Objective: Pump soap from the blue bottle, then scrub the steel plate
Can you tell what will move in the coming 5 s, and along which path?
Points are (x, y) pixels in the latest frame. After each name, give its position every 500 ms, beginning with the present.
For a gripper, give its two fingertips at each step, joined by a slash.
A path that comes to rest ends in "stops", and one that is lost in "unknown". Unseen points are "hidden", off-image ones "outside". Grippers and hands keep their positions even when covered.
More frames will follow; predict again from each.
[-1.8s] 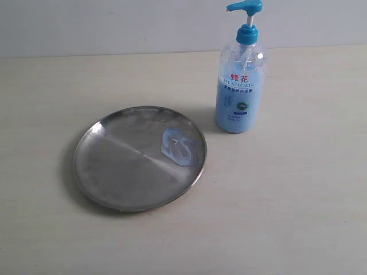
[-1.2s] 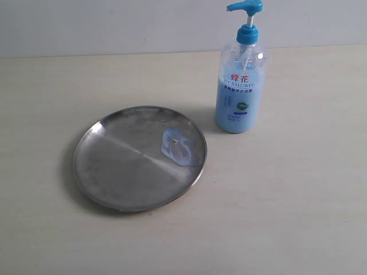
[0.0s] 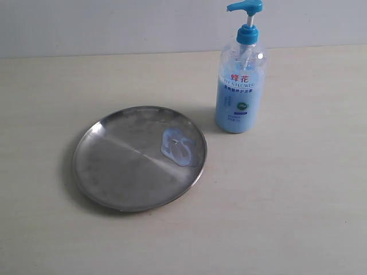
right gripper: outside outside outside outside (280, 105)/(280, 102) (256, 120)/(257, 116) (236, 126)/(237, 123) (230, 130)/(232, 126) (233, 127)/(235, 123) (236, 123)/(239, 120) (240, 133)/(249, 125)

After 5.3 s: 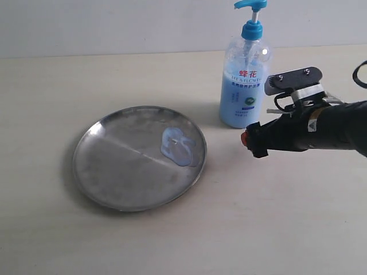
blue soap pump bottle: (246, 73) (246, 73) (246, 73) (246, 73) (245, 72) (244, 72) (241, 75) (231, 87) (221, 102) (214, 118) (211, 122)
right gripper: (243, 139)/(255, 128) (236, 126)/(257, 116) (229, 112)/(259, 104) (222, 100)/(261, 93) (220, 92)/(263, 88) (222, 91)/(262, 87) (222, 93)/(261, 88) (213, 108)/(255, 97) (206, 123)/(250, 105) (200, 139)/(252, 110) (197, 143)/(252, 111)

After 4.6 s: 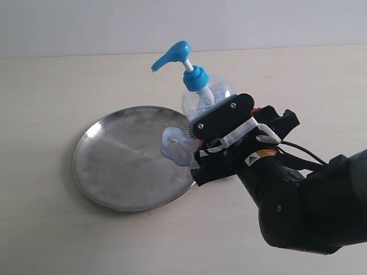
blue soap pump bottle: (213, 121) (211, 122) (209, 122) (207, 123) stops
left gripper: outside outside outside outside outside outside (121, 25)/(121, 23) (145, 38)/(145, 36) (161, 47)/(161, 45) (164, 50)/(164, 47) (161, 65)/(161, 63)
right gripper: (198, 142)/(253, 111) (196, 143)/(252, 111) (194, 143)/(250, 112) (192, 144)/(249, 111) stops

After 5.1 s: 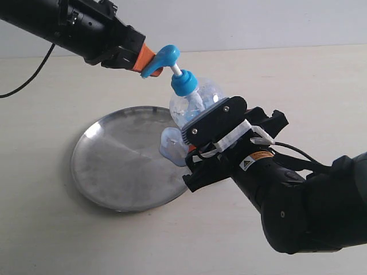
left gripper: (160, 71)/(160, 69) (154, 32)/(154, 30) (156, 59)/(156, 56) (156, 80)/(157, 77) (154, 67)/(154, 64) (157, 52)/(157, 49) (161, 49)/(161, 47) (162, 49)/(162, 47) (169, 50)/(169, 48) stops

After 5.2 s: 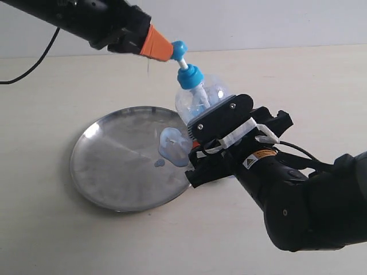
blue soap pump bottle: (209, 121) (197, 124) (197, 124) (197, 124) (198, 123) (200, 122) (201, 121) (202, 121) (201, 121) (217, 121) (221, 127)
left gripper: (170, 54)/(170, 52) (170, 95)/(170, 92) (159, 66)/(159, 63) (148, 37)/(148, 35) (156, 41)/(156, 39) (160, 43)/(160, 41) (162, 44)/(162, 42) (164, 44)/(164, 42) outside outside outside
right gripper: (193, 143)/(251, 111) (182, 150)/(239, 113) (182, 150)/(239, 113) (182, 150)/(239, 113) (183, 149)/(240, 112) (185, 148)/(242, 112) (186, 147)/(243, 112) (187, 146)/(244, 111) (185, 147)/(243, 112) (197, 143)/(250, 121) (200, 149)/(252, 136)

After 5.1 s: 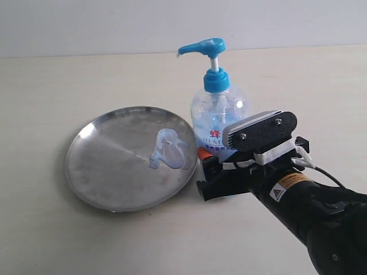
blue soap pump bottle: (221, 129) (225, 124) (228, 119) (230, 122) (231, 124) stops
left gripper: outside outside outside outside outside outside outside (105, 51)/(105, 48) (132, 119)/(133, 116) (151, 147)/(152, 145) (162, 159)/(164, 156)
right gripper: (200, 151)/(252, 139) (203, 146)/(254, 135) (206, 140)/(256, 131) (206, 140)/(257, 132) (206, 139)/(257, 133) (209, 143)/(259, 137) (216, 168)/(258, 156) (235, 205)/(259, 188) (271, 195)/(278, 186) (292, 160)/(294, 151) (296, 156)/(298, 147)

